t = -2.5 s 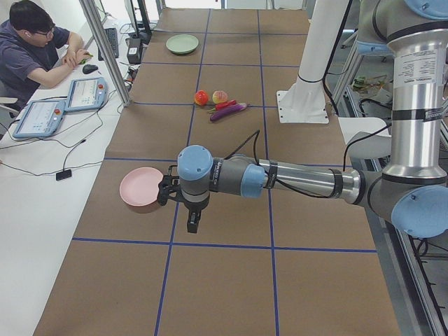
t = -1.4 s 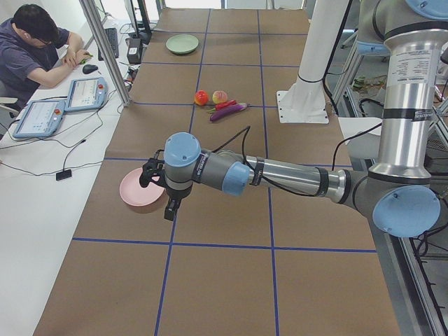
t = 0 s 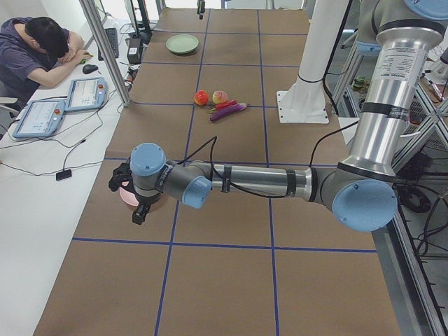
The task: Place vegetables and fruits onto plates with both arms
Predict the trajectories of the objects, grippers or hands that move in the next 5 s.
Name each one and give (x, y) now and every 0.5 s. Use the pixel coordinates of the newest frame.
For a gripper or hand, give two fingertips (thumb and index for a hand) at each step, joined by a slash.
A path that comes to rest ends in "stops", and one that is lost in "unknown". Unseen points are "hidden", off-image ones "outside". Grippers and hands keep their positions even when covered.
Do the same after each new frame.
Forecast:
red apple-like fruit: (202, 98) (202, 98) (202, 98) (202, 98) (200, 97) (198, 95) (192, 74) (185, 50) (180, 31) (182, 34) (184, 39)
robot's left gripper: (142, 219)/(154, 197) (142, 212)/(153, 190) (143, 209)/(155, 188) (143, 209)/(155, 187) (143, 209)/(155, 187) (143, 209)/(155, 187) (143, 208)/(155, 186) (143, 207)/(155, 185) stops
robot's right gripper: (201, 21)/(199, 17) (196, 52)/(196, 46) (193, 82)/(194, 74) (196, 99)/(197, 90) (200, 104)/(200, 94) (200, 102)/(199, 93) (181, 79)/(181, 71) (175, 43)/(173, 37) (183, 37)/(180, 32) (185, 39)/(182, 34) (180, 37)/(178, 32)

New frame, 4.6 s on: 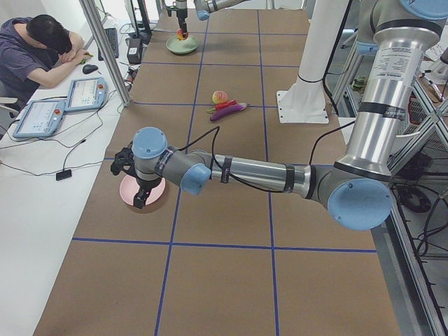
yellow-pink peach: (220, 98) (220, 98) (220, 98) (220, 98) (220, 98) (220, 98) (220, 98) (220, 98) (220, 98) (218, 96) (206, 83)
robot's right gripper: (184, 39)/(182, 34) (179, 37)/(178, 32) (179, 45)/(180, 40) (192, 70)/(195, 61) (208, 88)/(211, 78) (218, 97)/(220, 86) (218, 100)/(221, 88) (217, 99)/(219, 88) (216, 101)/(219, 90) (217, 104)/(220, 93) (213, 100)/(215, 91)

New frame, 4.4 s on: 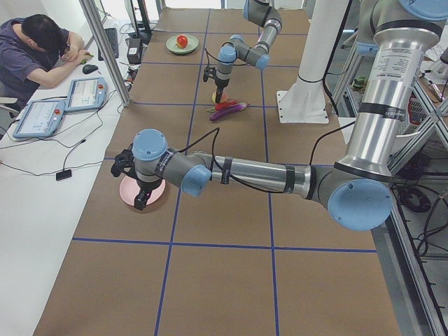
yellow-pink peach: (220, 98) (208, 86) (196, 73) (189, 59) (182, 44) stops
robot's left gripper: (143, 205)/(155, 184) (143, 205)/(155, 184) (142, 202)/(155, 181) (146, 193)/(157, 173) (150, 185)/(159, 165) (150, 182)/(160, 163) (158, 171)/(165, 152) (174, 151)/(174, 135) (199, 129)/(194, 118) (223, 115)/(216, 107) (228, 115)/(221, 106)
robot's right gripper: (217, 104)/(219, 93) (215, 102)/(217, 93) (195, 82)/(197, 73) (183, 59)/(182, 51) (181, 52)/(180, 45) (182, 49)/(181, 42) stops

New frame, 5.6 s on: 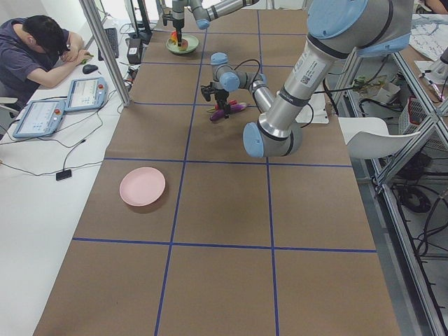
purple eggplant: (229, 111) (230, 112) (231, 114) (218, 117) (196, 121) (177, 129) (164, 151) (151, 173) (145, 183) stops
hand in image (person's left) on the left: (61, 55)/(62, 62) (61, 55)/(61, 60) (62, 54)/(61, 59) (62, 54)/(61, 58) (63, 53)/(61, 57) (63, 52)/(61, 56) (63, 50)/(61, 54) (63, 48)/(60, 52) (66, 49)/(63, 54) (71, 51)/(67, 57) (70, 51)/(67, 57)
robot's left gripper: (226, 119)/(220, 110) (227, 119)/(221, 111) (226, 119)/(223, 114) (223, 116)/(221, 113) (203, 116)/(202, 112) (162, 135)/(163, 130) (134, 173)/(137, 167) (133, 187)/(136, 181) (132, 171)/(138, 157) (155, 142)/(157, 128) (193, 118)/(191, 106)
robot's right gripper: (180, 48)/(179, 41) (180, 48)/(179, 41) (180, 48)/(179, 41) (180, 48)/(179, 41) (180, 48)/(179, 41) (179, 47)/(178, 40) (180, 42)/(179, 34) (185, 34)/(184, 27) (186, 33)/(186, 26) stops

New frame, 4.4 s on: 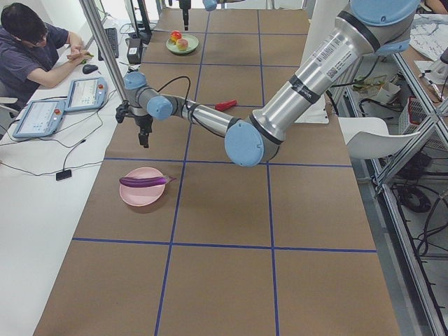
red chili pepper: (224, 106) (224, 106) (224, 106) (221, 105) (216, 104) (211, 102) (181, 112) (161, 135) (143, 159) (141, 169) (142, 176)
hand in image (person's left) on the left: (71, 51)/(67, 57) (70, 51)/(67, 57) (70, 51)/(66, 56) (70, 51)/(67, 57) (69, 51)/(69, 58) (68, 52)/(71, 59) (68, 52)/(73, 58) (67, 51)/(72, 58) (66, 50)/(70, 57) (64, 50)/(65, 57) (61, 50)/(61, 56)
robot's left gripper: (148, 147)/(151, 133) (187, 121)/(186, 108) (214, 111)/(209, 100) (230, 111)/(225, 101) (230, 110)/(228, 106) (217, 107)/(216, 104) (186, 115)/(187, 112) (156, 145)/(158, 141) (145, 167)/(146, 162) (141, 176)/(146, 165) (144, 176)/(150, 161)
robot's right gripper: (187, 32)/(186, 26) (188, 32)/(187, 25) (188, 32)/(187, 25) (188, 32)/(187, 25) (188, 33)/(187, 26) (188, 33)/(187, 26) (188, 33)/(188, 26) (189, 33)/(188, 26) (188, 32)/(187, 25) (188, 31)/(187, 24) (193, 18)/(192, 11)

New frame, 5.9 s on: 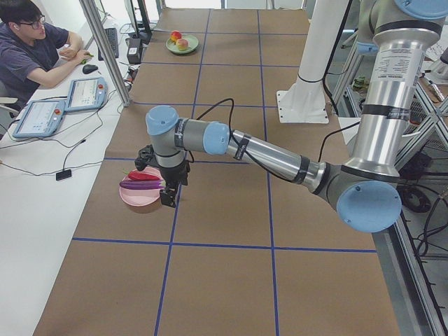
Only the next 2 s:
hand in image (person's left) on the left: (60, 52)/(61, 57) (50, 35)/(48, 36) (40, 18)/(35, 14) stops
robot's left gripper: (173, 206)/(184, 186) (192, 236)/(201, 212) (204, 241)/(210, 216) (209, 240)/(214, 214) (210, 236)/(215, 210)
robot's right gripper: outside (225, 3)/outside (226, 6)/outside (228, 9)/(226, 2) (228, 10)/(226, 3)

